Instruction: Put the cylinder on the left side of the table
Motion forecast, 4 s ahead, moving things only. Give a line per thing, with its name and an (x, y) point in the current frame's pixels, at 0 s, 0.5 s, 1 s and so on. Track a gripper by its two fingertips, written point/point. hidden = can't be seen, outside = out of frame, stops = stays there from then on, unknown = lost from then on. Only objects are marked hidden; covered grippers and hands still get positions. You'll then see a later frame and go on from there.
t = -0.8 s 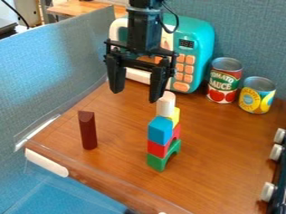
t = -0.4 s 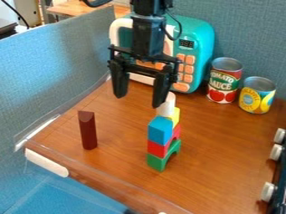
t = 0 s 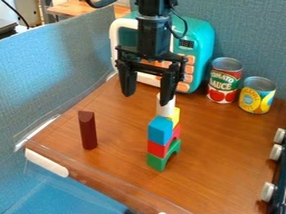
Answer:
white cylinder: (166, 104) (166, 104) (166, 104) (163, 105) (155, 111) (147, 117) (139, 122) stops
black robot gripper: (128, 96)/(164, 105) (140, 101)/(174, 108) (149, 102)/(176, 106) (150, 104)/(171, 107) (143, 109)/(163, 113) (136, 114)/(154, 118) (129, 119)/(146, 123) (126, 111)/(150, 115) (123, 106)/(152, 109)

